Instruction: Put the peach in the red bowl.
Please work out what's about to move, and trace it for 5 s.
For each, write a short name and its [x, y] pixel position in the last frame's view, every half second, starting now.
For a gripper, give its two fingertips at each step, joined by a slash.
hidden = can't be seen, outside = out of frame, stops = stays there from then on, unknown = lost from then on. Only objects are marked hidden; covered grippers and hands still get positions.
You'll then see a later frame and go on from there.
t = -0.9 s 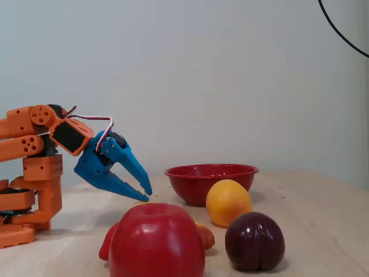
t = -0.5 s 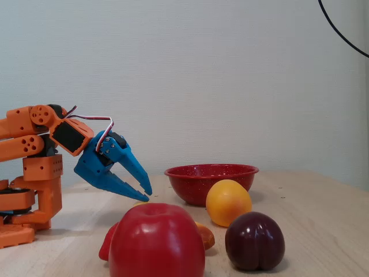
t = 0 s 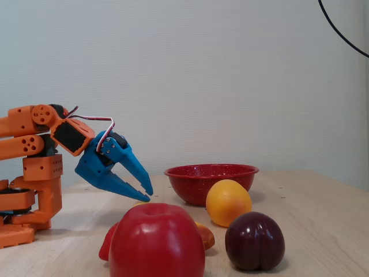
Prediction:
blue robot gripper: [149, 201]/[152, 194] [157, 167]/[161, 162] [172, 152]/[193, 145] [183, 176]/[249, 141] [201, 203]/[278, 161] [205, 214]/[286, 175] [200, 220]/[282, 187] [198, 222]/[281, 192] [197, 222]/[275, 202] [198, 222]/[267, 211] [200, 222]/[259, 214]

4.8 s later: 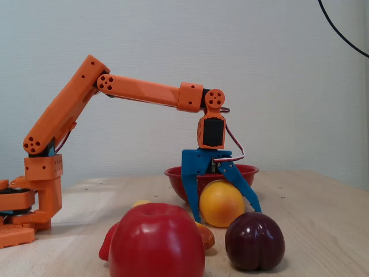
yellow-orange peach: [222, 204] [223, 204] [225, 204] [221, 156] [213, 105] [202, 111] [200, 147] [202, 166] [204, 175] [205, 184] [205, 184]
blue robot gripper: [199, 223]/[260, 215] [200, 221]/[258, 213] [202, 220]/[257, 211] [202, 175]/[252, 158] [206, 127]/[236, 93] [199, 133]/[219, 96] [190, 161]/[213, 127] [183, 166]/[205, 138] [177, 161]/[189, 144] [170, 155]/[174, 149] [162, 172]/[165, 166]

